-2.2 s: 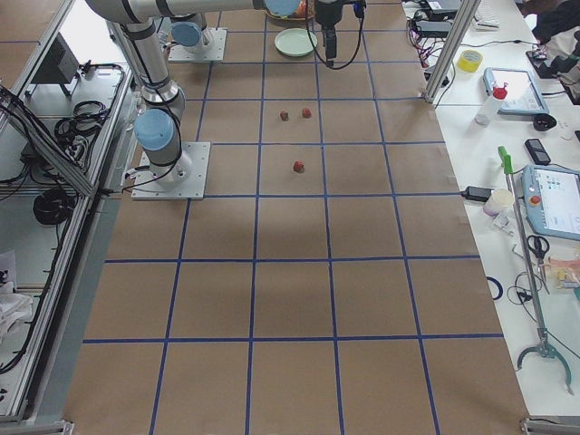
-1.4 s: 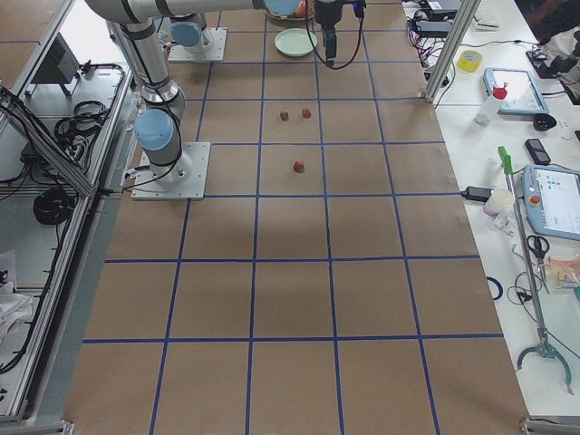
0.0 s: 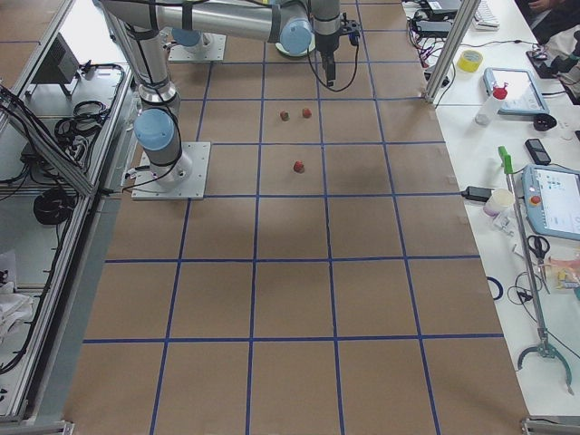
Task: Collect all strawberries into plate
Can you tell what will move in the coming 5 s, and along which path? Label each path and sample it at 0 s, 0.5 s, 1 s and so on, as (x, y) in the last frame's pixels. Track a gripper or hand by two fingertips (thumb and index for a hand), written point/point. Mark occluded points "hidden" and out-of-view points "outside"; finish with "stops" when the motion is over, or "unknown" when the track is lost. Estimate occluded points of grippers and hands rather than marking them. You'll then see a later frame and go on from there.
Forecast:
red strawberry: (306, 112) (306, 112) (306, 112) (306, 112) (306, 112) (306, 112) (302, 99) (295, 80) (294, 77) hidden hidden
human hand: (531, 6)/(527, 9) (532, 6)/(528, 10) (532, 6)/(528, 11) (532, 6)/(528, 11) (532, 6)/(528, 11) (532, 6)/(528, 11) (532, 6)/(528, 11) (532, 6)/(528, 11) (532, 6)/(528, 11) (533, 15)/(532, 20) (535, 25)/(536, 30)
robot's right gripper: (326, 69)/(330, 87) (321, 90)/(322, 106) (314, 100)/(312, 116) (311, 106)/(309, 119) (306, 112)/(304, 121) (307, 112)/(306, 118) (305, 87)/(305, 93) (293, 72)/(293, 78) (293, 75)/(293, 83) (297, 70)/(298, 85) (308, 99)/(304, 114)

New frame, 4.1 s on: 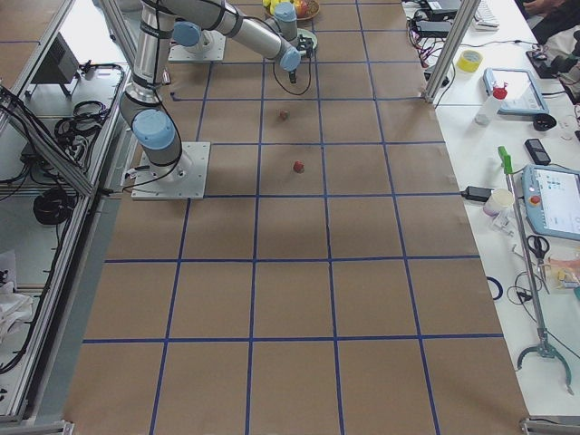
red strawberry: (285, 115) (285, 115) (285, 115) (285, 115) (285, 115) (285, 115) (284, 115) (284, 115) (284, 113) (285, 100) (287, 86)
human hand: (532, 6)/(528, 11) (533, 16)/(532, 21) (535, 26)/(536, 31) (536, 35)/(540, 42) (513, 26)/(509, 24) (508, 24)/(503, 21) outside outside outside outside outside
robot's right gripper: (293, 74)/(293, 83) (299, 72)/(299, 87) (307, 103)/(303, 117) (299, 114)/(291, 129) (295, 105)/(286, 121) (291, 106)/(286, 119) (289, 110)/(285, 119) (287, 111)/(284, 119) (286, 111)/(284, 117) (291, 82)/(291, 87) (290, 78)/(290, 83)

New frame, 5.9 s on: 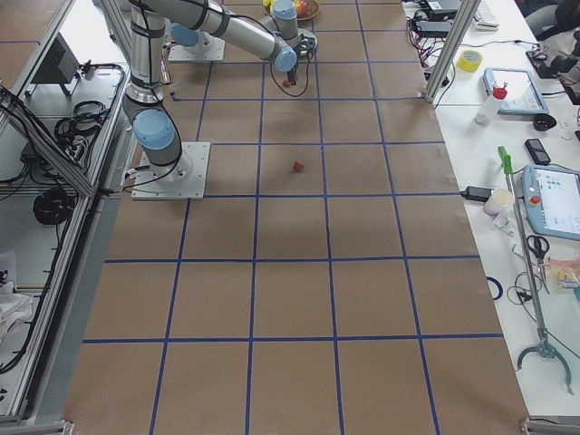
red strawberry: (298, 167) (298, 167) (298, 167) (298, 167) (298, 167) (299, 165) (302, 160) (303, 149) (302, 121) (300, 93) (296, 90)
robot's right gripper: (296, 69)/(294, 85) (313, 86)/(311, 103) (315, 127)/(315, 145) (301, 150)/(302, 168) (296, 155)/(298, 172) (294, 159)/(296, 174) (296, 164)/(297, 170) (305, 142)/(306, 147) (304, 94)/(303, 99) (301, 84)/(300, 89) (298, 86)/(297, 91)

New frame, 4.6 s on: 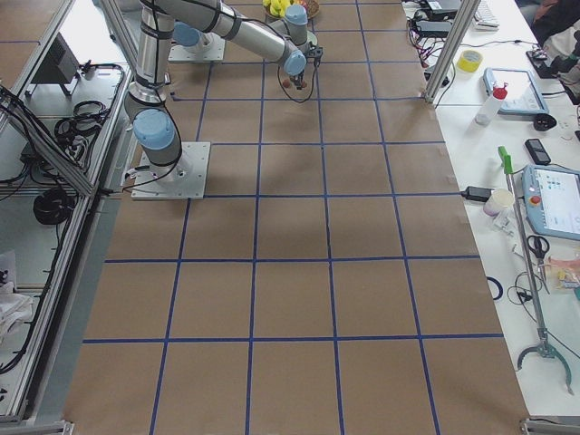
robot's left gripper: outside outside outside (307, 4)/(309, 15) (303, 37)/(307, 47) (296, 58)/(302, 68) (292, 67)/(297, 77) (291, 71)/(296, 79) (293, 74)/(296, 78) (309, 51)/(311, 55) (309, 26)/(311, 31)
robot's right gripper: (300, 85)/(299, 89) (298, 86)/(297, 91) (299, 74)/(297, 89) (314, 83)/(314, 99) (328, 65)/(329, 84) (328, 54)/(329, 73) (321, 55)/(321, 73) (320, 57)/(322, 76) stops

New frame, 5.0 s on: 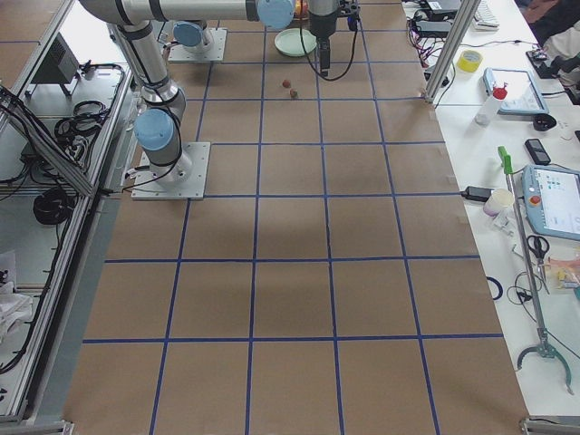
red strawberry: hidden (302, 32) (293, 35) (288, 37) (285, 39) stops
red strawberry: (286, 83) (286, 83) (286, 83) (286, 83) (286, 83) (286, 83) (286, 83) (288, 78) (294, 61) (300, 44) (300, 35)
robot's left gripper: (308, 26)/(310, 31) (299, 31)/(301, 35) (301, 28)/(304, 37) (309, 31)/(312, 42) (302, 58)/(305, 69) (292, 75)/(293, 86) (288, 77)/(287, 87) (289, 81)/(289, 85) (305, 54)/(305, 58) (307, 34)/(307, 37) (301, 33)/(302, 39)

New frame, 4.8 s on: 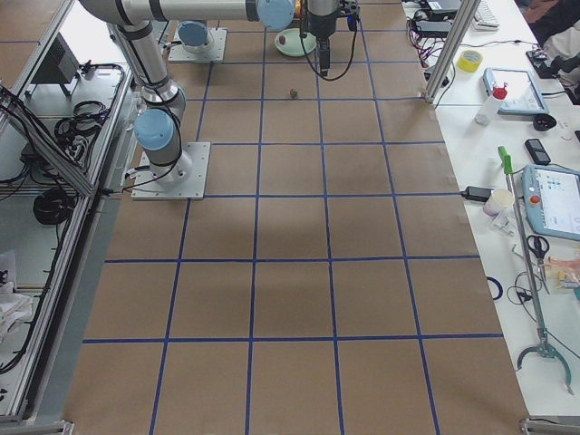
red strawberry: (304, 35) (296, 35) (289, 35) stops
red strawberry: (294, 93) (294, 93) (294, 93) (294, 93) (294, 93) (294, 93) (296, 91) (301, 85) hidden hidden (305, 40)
robot's left gripper: (302, 34)/(303, 38) (303, 30)/(304, 39) (308, 41)/(311, 50) (304, 65)/(309, 74) (295, 76)/(303, 86) (292, 84)/(300, 94) (292, 91)/(297, 97) (300, 85)/(303, 89) (316, 52)/(319, 57) (310, 36)/(312, 41) (302, 35)/(305, 43)

